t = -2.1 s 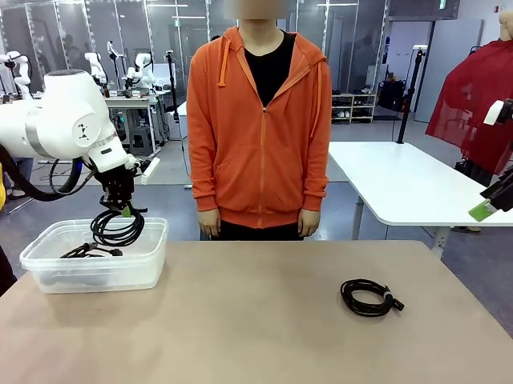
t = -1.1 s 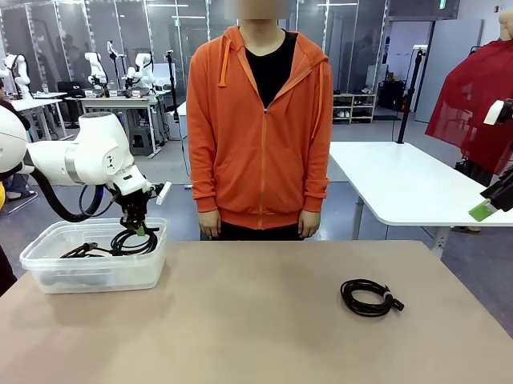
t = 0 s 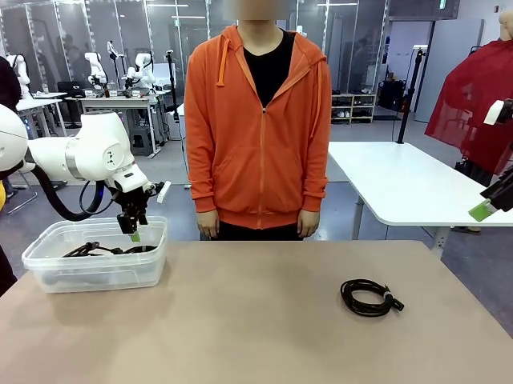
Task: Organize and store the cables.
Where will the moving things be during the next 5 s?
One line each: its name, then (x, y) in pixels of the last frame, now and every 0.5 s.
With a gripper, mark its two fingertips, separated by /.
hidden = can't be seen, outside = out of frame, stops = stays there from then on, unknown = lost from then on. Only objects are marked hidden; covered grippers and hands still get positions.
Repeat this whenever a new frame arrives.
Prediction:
robot's left gripper: (135, 241)/(145, 223) (134, 243)/(143, 225) (135, 242)/(143, 225) (135, 242)/(143, 225) (135, 241)/(144, 223) (126, 222)/(133, 203) (107, 190)/(107, 170) (67, 199)/(57, 179) (43, 201)/(30, 179) (48, 203)/(36, 182) (47, 203)/(35, 182)
robot's right gripper: (485, 199)/(474, 216) (485, 199)/(474, 216) (485, 199)/(474, 216) (485, 199)/(474, 216) (486, 197)/(475, 215) (476, 197)/(454, 213) (468, 198)/(446, 212) (464, 193)/(442, 208) (449, 211)/(427, 224) (437, 243)/(404, 250) (431, 269)/(396, 272)

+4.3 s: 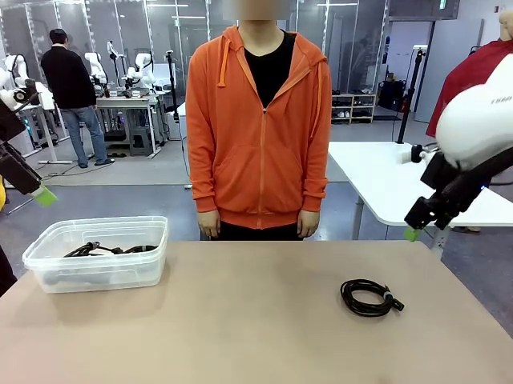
coiled black cable with white tie: (370, 298) (370, 298) (370, 298) (370, 298) (370, 298) (370, 290) (371, 270) (371, 251) (367, 238) (354, 236) (340, 234)
robot's right gripper: (438, 229)/(409, 238) (434, 261)/(400, 267) (425, 282)/(389, 284) (419, 291)/(383, 290) (413, 297)/(378, 295) (396, 299)/(386, 299) (394, 299)/(386, 299) (393, 283)/(387, 282) (393, 221)/(387, 221) (392, 219)/(386, 219) (385, 221)/(379, 222)

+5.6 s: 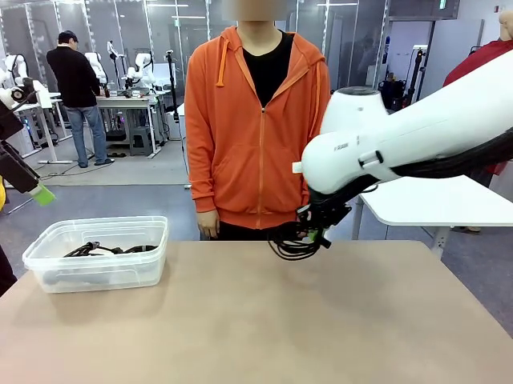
coiled black cable with white tie: (297, 242) (266, 264) (235, 287) (233, 294) stops
robot's right gripper: (319, 237)/(313, 238) (287, 259)/(281, 260) (259, 283)/(254, 283) (260, 292)/(243, 293) (266, 288)/(240, 289) (274, 277)/(240, 279) (274, 276)/(241, 278) (275, 272)/(241, 274) (295, 233)/(263, 238) (353, 222)/(326, 230) (423, 205)/(401, 214)

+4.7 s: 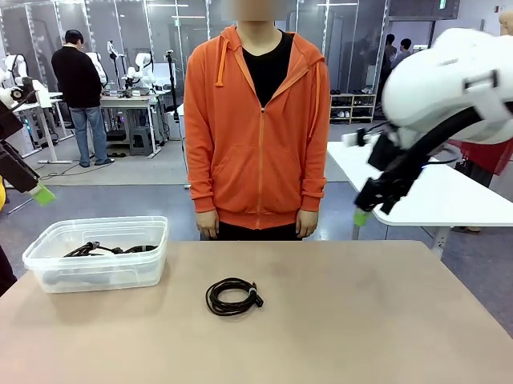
robot's left gripper: (47, 202)/(35, 181) (47, 202)/(35, 181) (47, 202)/(35, 181) (62, 205)/(52, 187) (148, 221)/(135, 208) (211, 250)/(188, 242) (222, 254)/(196, 247) (225, 256)/(198, 250) (269, 278)/(235, 278) (269, 280)/(235, 282) (269, 289)/(235, 292)
robot's right gripper: (385, 213)/(361, 222) (437, 204)/(415, 213) stops

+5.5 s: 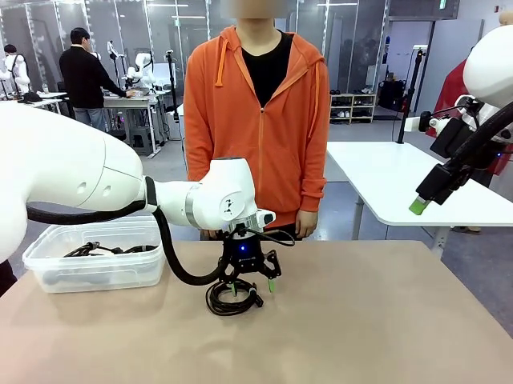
coiled black cable with white tie: (233, 297) (233, 297) (229, 297) (228, 294) (220, 269) (219, 254) (219, 254) (160, 233) (110, 217) (101, 221) (106, 224)
robot's left gripper: (270, 292)/(237, 294) (255, 298)/(249, 298) (253, 301)/(249, 301) (254, 300)/(248, 300) (247, 275)/(240, 274) (248, 262)/(241, 261) (247, 261)/(240, 260) (213, 221)/(207, 220) (125, 227)/(120, 226) stops

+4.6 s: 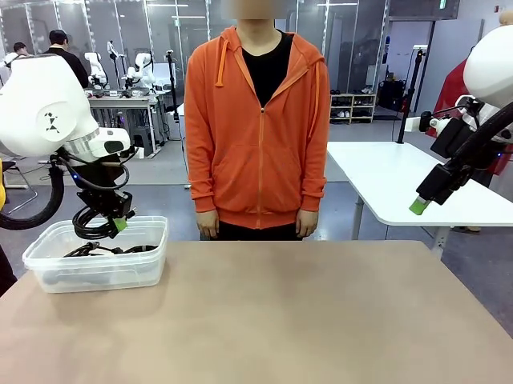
coiled black cable with white tie: (99, 222) (107, 224) (122, 226) (130, 235) (133, 243) (135, 246) stops
robot's left gripper: (122, 229)/(116, 228) (129, 230)/(124, 229) (147, 226)/(141, 227) (155, 234)/(149, 234) (158, 242)/(146, 244) (165, 236)/(136, 240) (159, 231)/(129, 235) stops

